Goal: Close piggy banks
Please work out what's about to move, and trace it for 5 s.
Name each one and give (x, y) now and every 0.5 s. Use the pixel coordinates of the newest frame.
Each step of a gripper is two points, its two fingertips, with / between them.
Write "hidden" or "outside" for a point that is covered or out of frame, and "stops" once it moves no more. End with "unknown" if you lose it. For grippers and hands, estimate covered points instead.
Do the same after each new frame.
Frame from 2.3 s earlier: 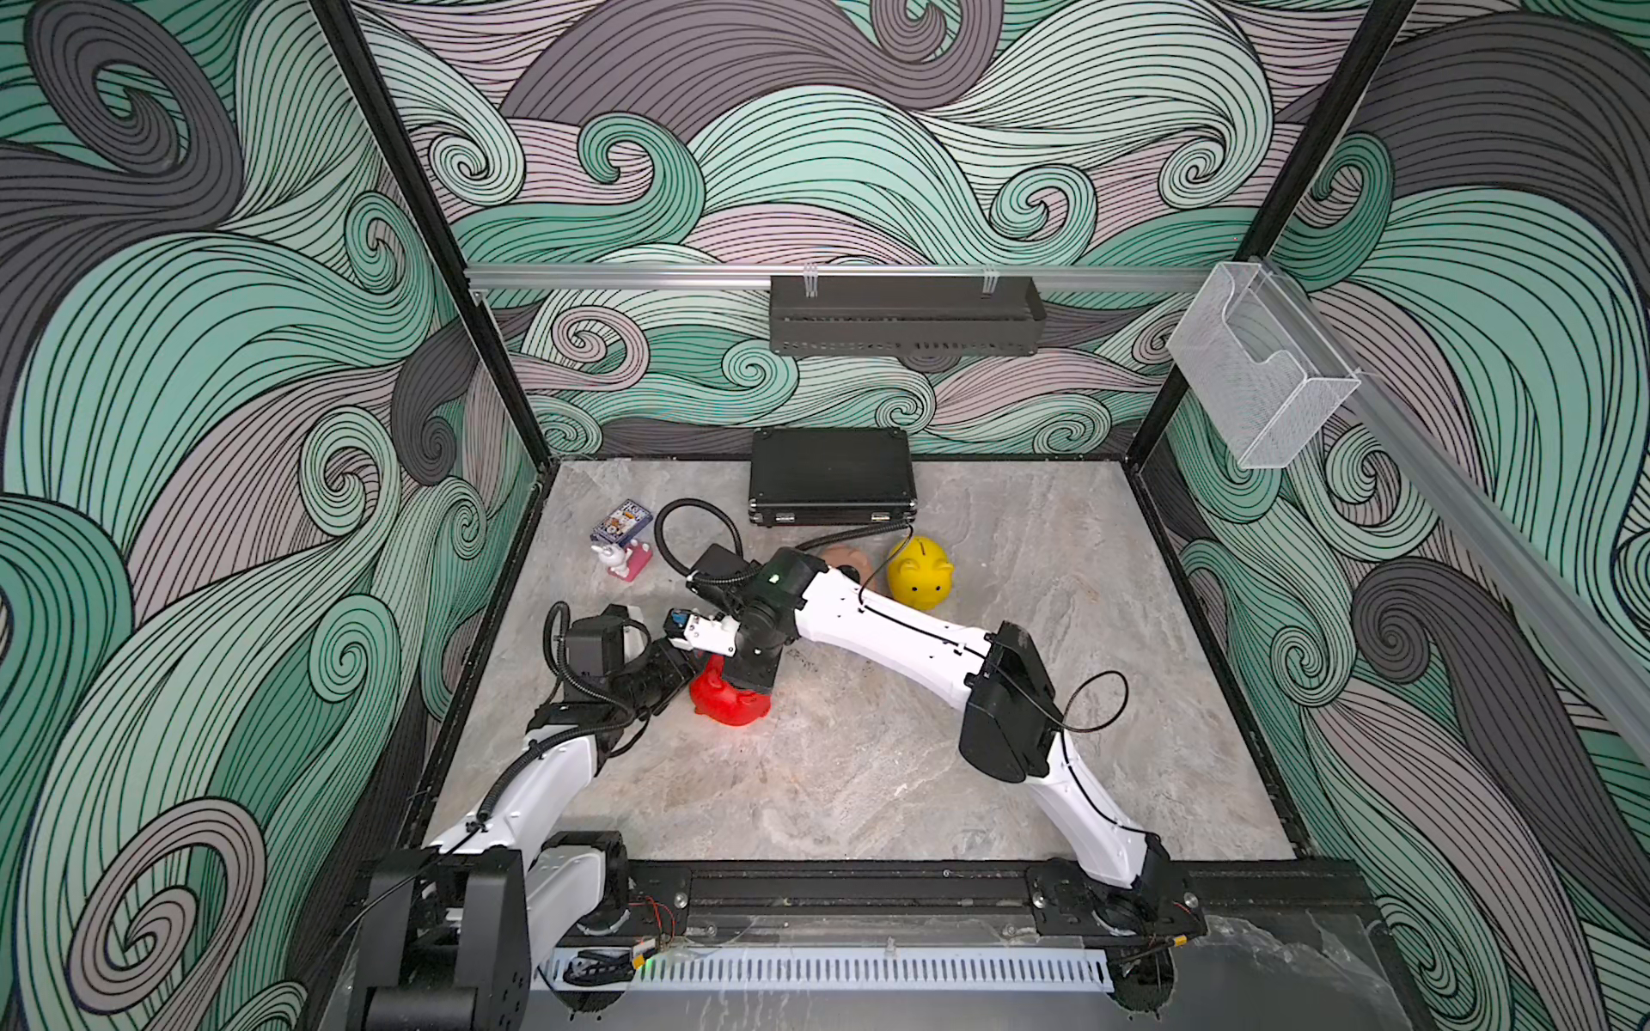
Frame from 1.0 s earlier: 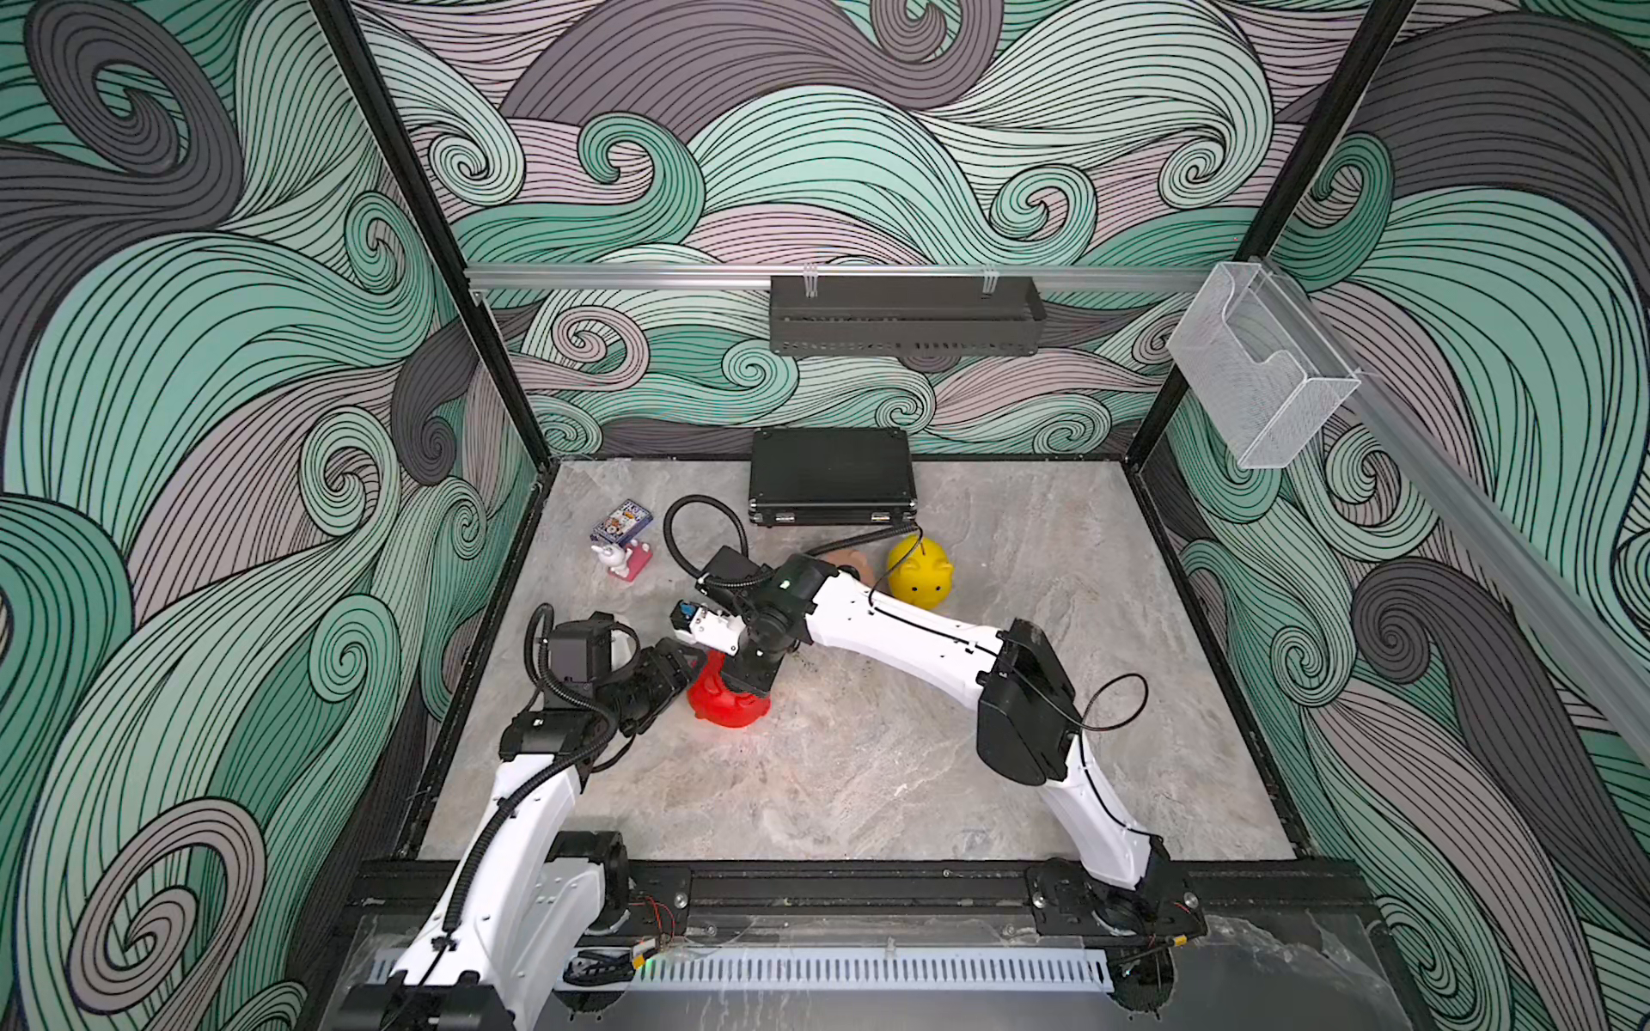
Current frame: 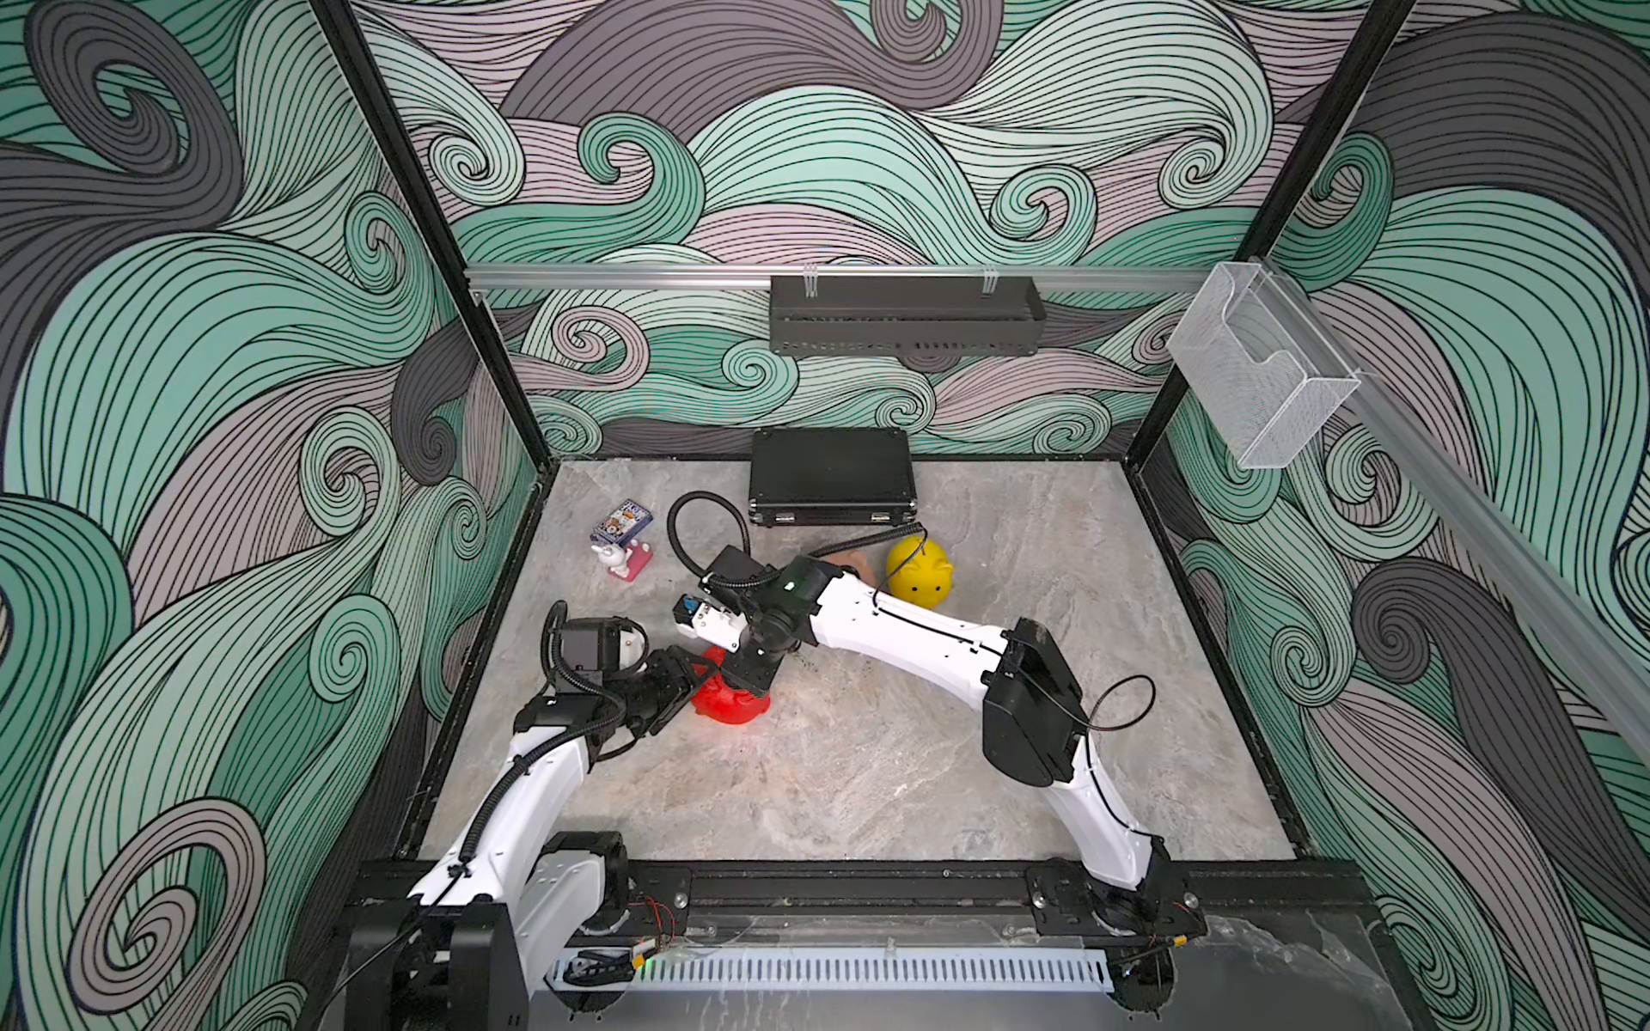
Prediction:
robot's left gripper: (691, 697)/(715, 670) (690, 689)/(713, 665) (690, 678)/(712, 655) (691, 676)/(712, 654) (691, 675)/(712, 652) (690, 675)/(712, 652) (690, 675)/(712, 653) (666, 670)/(697, 640) (685, 708)/(708, 681) (685, 701)/(709, 673) (677, 693)/(704, 663)
robot's right gripper: (738, 675)/(739, 674) (738, 674)/(739, 672) (741, 675)/(741, 674) (743, 672)/(743, 670) (742, 672)/(743, 671) (740, 673)/(741, 672) (733, 660)/(734, 658) (764, 633)/(766, 631) (773, 631)/(774, 630) (782, 651)/(783, 650) (774, 660)/(775, 659)

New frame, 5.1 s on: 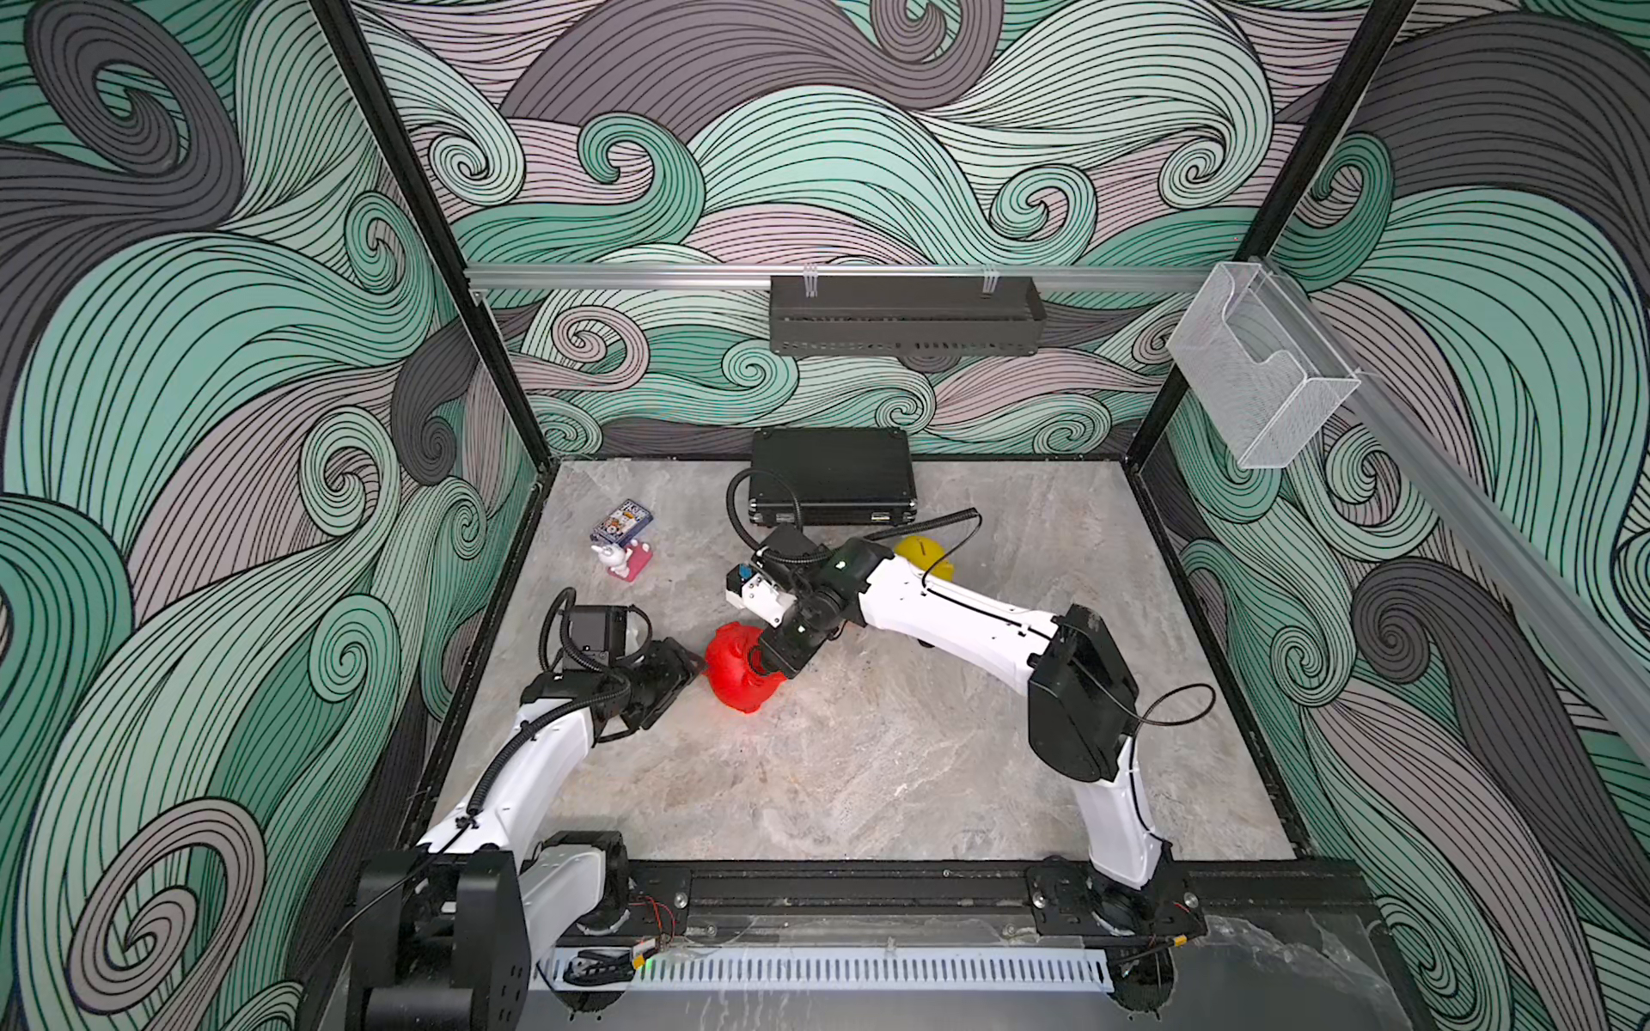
red piggy bank: (742, 668) (757, 655) (764, 650) (768, 646) (770, 645) (767, 650) (764, 650) (764, 640) (767, 637) stops
robot's left gripper: (676, 694)/(704, 664) (674, 659)/(703, 632) (700, 647)/(739, 627) (721, 601)/(762, 632) (761, 596)/(772, 649) (771, 611)/(774, 664) (773, 614)/(781, 663) (761, 585)/(785, 634) (753, 605)/(771, 659) (754, 602)/(769, 651) (755, 600)/(777, 633)
robot's right gripper: (771, 661)/(772, 660) (779, 651)/(780, 650) (830, 628)/(831, 627) (859, 622)/(861, 621) stops

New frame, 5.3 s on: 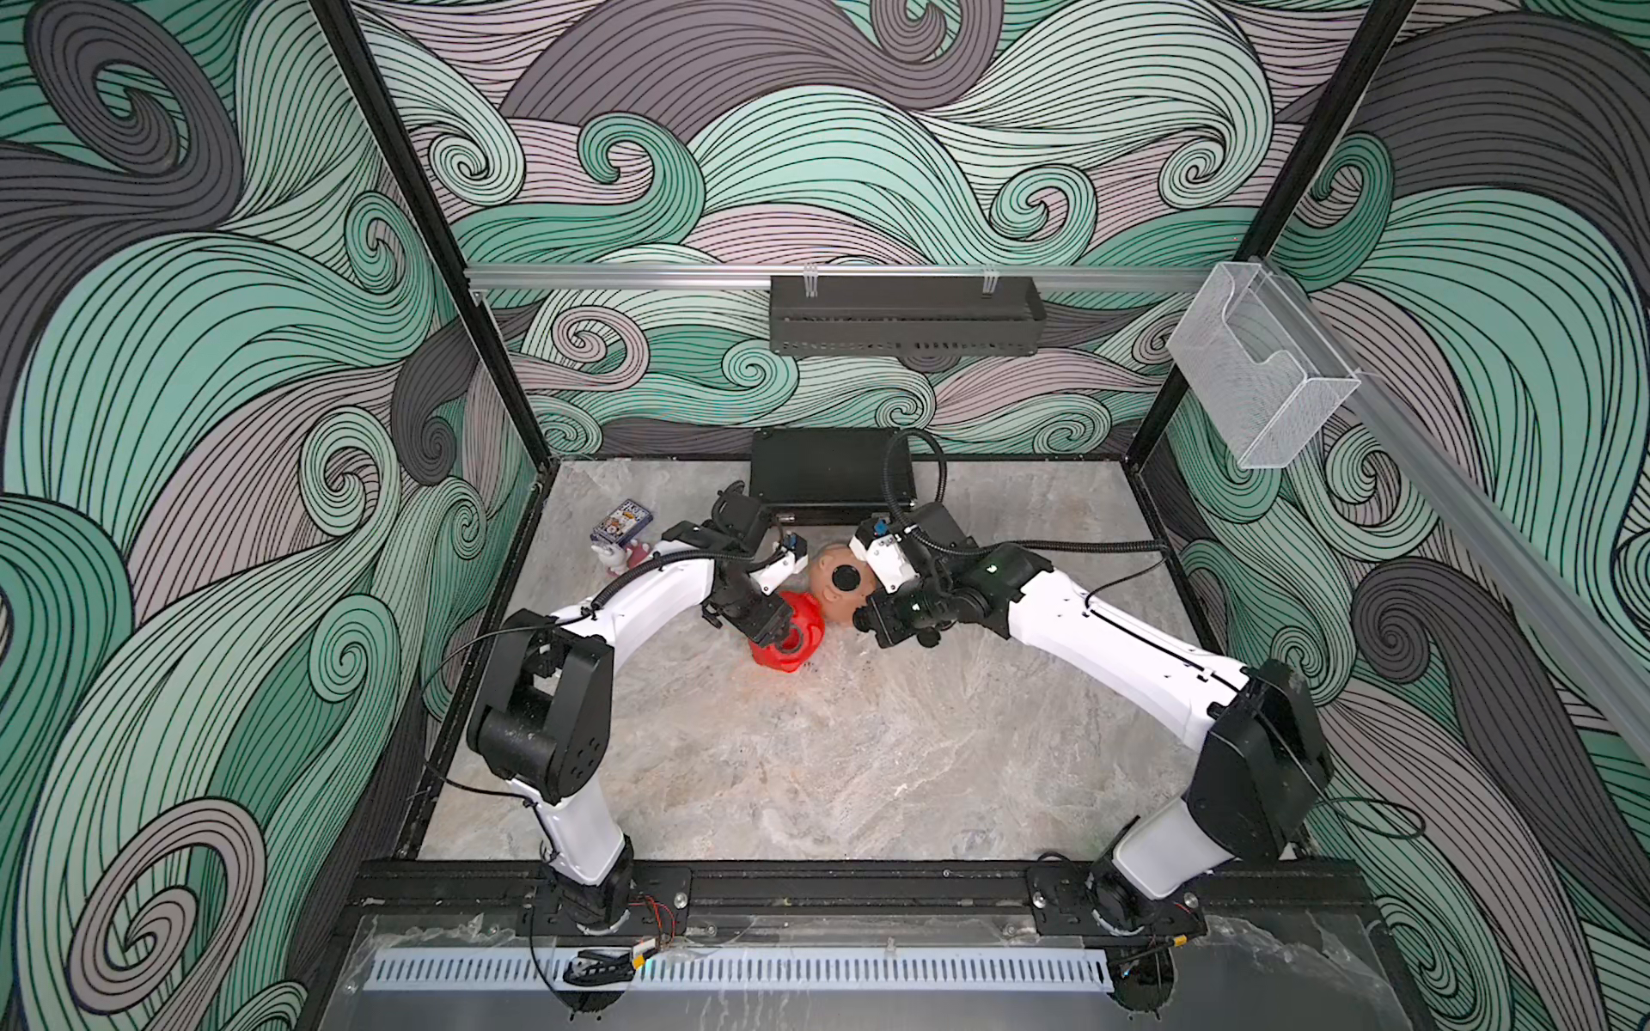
black round plug: hidden hidden (858, 621) (850, 623) (804, 620) hidden hidden hidden hidden hidden hidden
robot's left gripper: (757, 615)/(784, 636) (733, 668)/(770, 671) (724, 655)/(767, 651) (710, 640)/(751, 633) (658, 645)/(701, 628) (641, 647)/(687, 630) (637, 647)/(683, 630) (636, 647)/(682, 630) (636, 648)/(682, 631) (636, 648)/(682, 631) (658, 648)/(705, 626)
robot's right gripper: (863, 620)/(865, 620) (863, 621)/(864, 620) (860, 623)/(862, 622) (855, 627)/(856, 626) (800, 619)/(801, 618) (769, 618)/(771, 618) stops

